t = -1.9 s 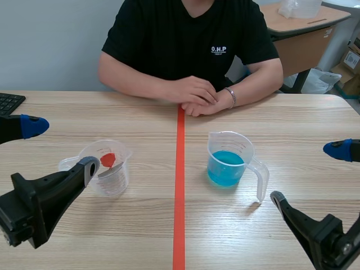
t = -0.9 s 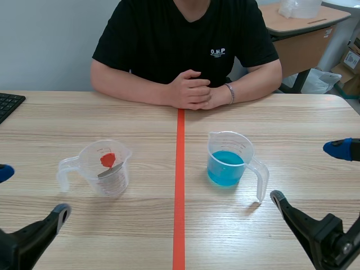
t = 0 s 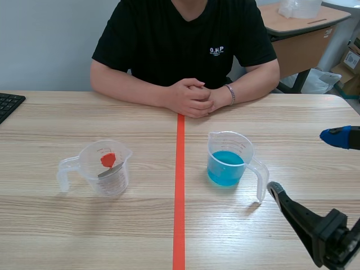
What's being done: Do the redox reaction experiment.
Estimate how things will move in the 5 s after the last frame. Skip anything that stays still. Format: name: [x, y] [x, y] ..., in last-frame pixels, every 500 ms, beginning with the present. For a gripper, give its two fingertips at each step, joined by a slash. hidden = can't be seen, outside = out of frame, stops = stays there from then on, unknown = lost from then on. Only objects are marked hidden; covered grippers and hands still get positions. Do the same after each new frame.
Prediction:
metal strip with red tab: [110, 171] [110, 171] [110, 171] [110, 171] [110, 171] [110, 171] [111, 169] [112, 159] [116, 145] [118, 108] [147, 75]
robot's right gripper: [284, 179]/[336, 135] [273, 178]/[322, 129] [218, 168]/[259, 113] [166, 175]/[195, 118] [119, 181]/[144, 127] [92, 174]/[115, 120] [108, 156]/[119, 129] [112, 135]/[113, 133] [122, 105]/[123, 103] [117, 53]/[118, 51] outside

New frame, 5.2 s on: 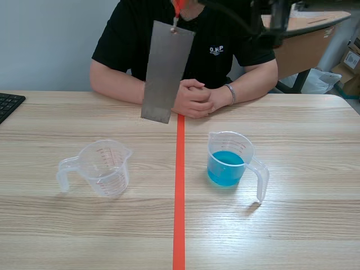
metal strip with red tab: [167, 66] [243, 67] [258, 77] [247, 91] [243, 91] [241, 92] stops
robot's left gripper: outside outside outside outside outside [56, 157]/[56, 157] [155, 136]/[155, 136] [175, 130]/[175, 130] [192, 130]/[192, 130] [199, 137]/[199, 137] [203, 137]/[203, 137]
robot's right gripper: outside outside outside [268, 23]/[268, 22] [260, 26]/[260, 25] stops

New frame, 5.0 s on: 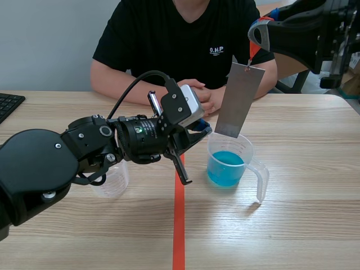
metal strip with red tab: [240, 93] [240, 93] [240, 92] [240, 92] [240, 92] [241, 93] [240, 103] [239, 118] [237, 132] [236, 138] [236, 138]
robot's left gripper: [203, 137]/[203, 137] [203, 137]/[203, 137] [204, 135]/[204, 135] [134, 122]/[134, 122] [6, 166]/[6, 166] outside outside outside outside stops
robot's right gripper: [260, 25]/[260, 24] [260, 25]/[260, 24] [260, 24]/[260, 23] [260, 24]/[260, 23] [260, 24]/[260, 23] [260, 24]/[260, 23] [259, 42]/[260, 41] [253, 72]/[253, 71] [247, 93]/[248, 92] stops

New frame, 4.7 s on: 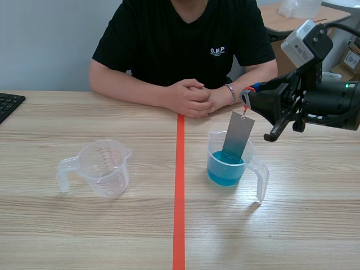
metal strip with red tab: [236, 138] [237, 138] [238, 135] [241, 115] [245, 95] [249, 84] stops
robot's left gripper: outside outside outside outside outside outside outside outside [95, 145]/[95, 145] [157, 132]/[157, 132] [190, 126]/[190, 126]
robot's right gripper: [247, 93]/[248, 92] [247, 93]/[248, 92] [249, 84]/[250, 83] [251, 56]/[252, 56] [262, 23]/[263, 23] [271, 11]/[271, 11] stops

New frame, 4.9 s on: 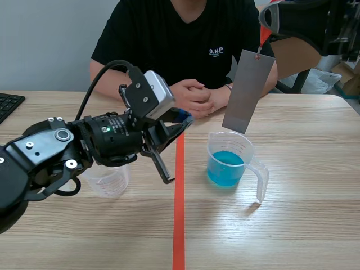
metal strip with red tab: [249, 84] [249, 84] [249, 84] [249, 84] [249, 84] [249, 84] [249, 85] [249, 89] [246, 97] [246, 105] [241, 121]
robot's left gripper: [186, 130]/[186, 130] [204, 126]/[204, 126] [210, 132]/[210, 132] [209, 133]/[209, 133] [209, 133]/[209, 133] [196, 129]/[196, 129] [93, 128]/[93, 128] outside outside outside outside
robot's right gripper: [270, 10]/[271, 10] [270, 10]/[271, 10] [270, 10]/[271, 10] [270, 10]/[271, 10] [270, 10]/[271, 10] [270, 10]/[271, 10] [270, 10]/[271, 10] [270, 23]/[271, 22] [268, 28]/[269, 27] [261, 45]/[261, 45] [252, 66]/[252, 65]

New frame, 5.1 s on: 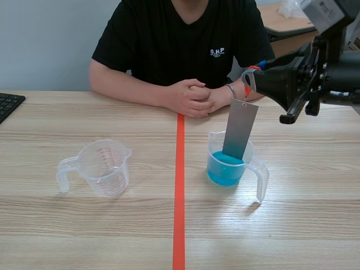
metal strip with red tab: [240, 124] [233, 143] [233, 142] [233, 142] [234, 138] [236, 120] [237, 103] [244, 84] [249, 75] stops
robot's left gripper: outside outside outside outside outside outside outside outside outside outside [73, 162]/[73, 162]
robot's right gripper: [250, 73]/[251, 73] [243, 99]/[243, 98] [243, 98]/[244, 97] [243, 98]/[244, 97] [243, 97]/[244, 97] [244, 80]/[245, 79] [252, 45]/[253, 45] [265, 2]/[266, 2] outside stops

